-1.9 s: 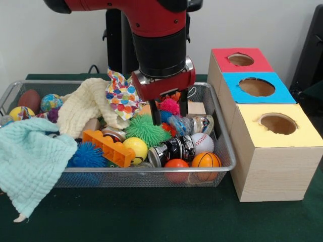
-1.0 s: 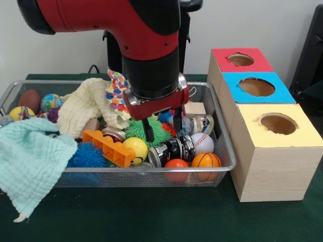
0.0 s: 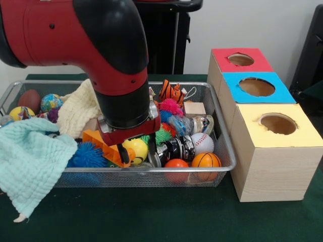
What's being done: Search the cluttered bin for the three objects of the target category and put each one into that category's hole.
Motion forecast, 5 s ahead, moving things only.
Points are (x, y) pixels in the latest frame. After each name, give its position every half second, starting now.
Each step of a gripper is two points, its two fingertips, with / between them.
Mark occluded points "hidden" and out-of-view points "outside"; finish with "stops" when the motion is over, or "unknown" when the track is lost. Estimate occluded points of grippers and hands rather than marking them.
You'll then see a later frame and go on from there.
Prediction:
gripper: (147, 157)/(127, 164) (146, 154)/(126, 161) (147, 151)/(128, 158) (146, 156)/(127, 163) (147, 157)/(128, 164) (151, 159)/(133, 166) (152, 160)/(134, 167) (153, 162)/(135, 169) (152, 163)/(134, 170) stops

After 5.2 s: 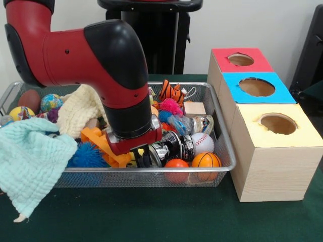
gripper: (144, 168)/(142, 169) (143, 169)/(143, 169) (143, 169)/(143, 169) (146, 167)/(146, 167) (155, 147)/(155, 147) (152, 135)/(152, 135) (145, 130)/(145, 130) (139, 114)/(139, 114) (138, 97)/(138, 97) (140, 90)/(140, 90) (132, 84)/(132, 84)

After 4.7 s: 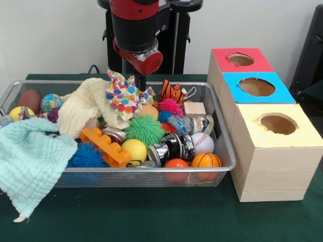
gripper: (137, 87)/(137, 87) (130, 83)/(130, 83) (132, 78)/(132, 78) (138, 75)/(138, 75) (148, 74)/(148, 74) (163, 68)/(163, 68) (152, 70)/(152, 70) (148, 81)/(148, 81) (159, 94)/(159, 94) (168, 106)/(168, 106) (173, 119)/(173, 119)

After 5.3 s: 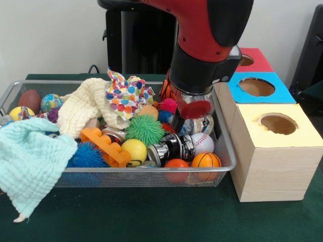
gripper: (173, 124)/(173, 124) (172, 137)/(172, 137) (176, 149)/(176, 149) (180, 157)/(180, 157) (183, 164)/(183, 164) (180, 167)/(180, 167) (174, 166)/(174, 166) (161, 163)/(161, 163) (152, 164)/(152, 164) (153, 163)/(153, 163) (155, 163)/(155, 163)

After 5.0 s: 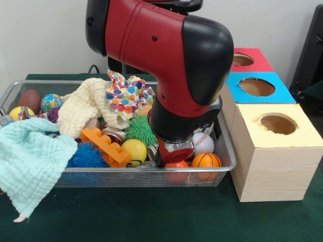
crumpled clear plastic bottle: (140, 171) (140, 171) (140, 171) (140, 171) (140, 171) (139, 172) (138, 172) (137, 172) (135, 160) (138, 125) (140, 57)
gripper: (155, 162)/(155, 162) (156, 163)/(156, 163) (154, 166)/(149, 153) (155, 169)/(148, 152) (153, 171)/(146, 154) (150, 173)/(143, 156) (151, 172)/(149, 169) (150, 172)/(149, 169) (149, 165)/(148, 162) (150, 125)/(148, 122) (151, 54)/(151, 53)

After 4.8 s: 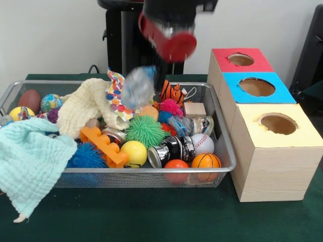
crumpled clear plastic bottle: (139, 87) (141, 12) (164, 4) (186, 3) (196, 27) (146, 66) (108, 85) (105, 87) stops
gripper: (151, 86)/(151, 85) (155, 7)/(155, 7) outside outside outside outside outside (222, 0)/(222, 0) outside outside outside

